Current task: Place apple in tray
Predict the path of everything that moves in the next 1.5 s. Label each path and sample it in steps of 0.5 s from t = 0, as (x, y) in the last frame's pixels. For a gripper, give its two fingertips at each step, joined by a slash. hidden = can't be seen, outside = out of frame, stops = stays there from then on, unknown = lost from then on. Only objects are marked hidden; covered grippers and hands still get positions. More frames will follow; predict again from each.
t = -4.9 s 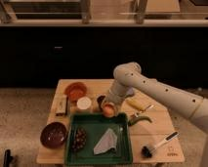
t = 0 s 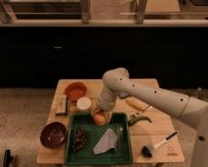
red apple: (100, 119) (98, 124) (96, 129) (96, 132)
robot's right gripper: (103, 120)/(94, 115) (98, 122)/(96, 121) (96, 127)/(94, 127) (97, 131)/(89, 130)

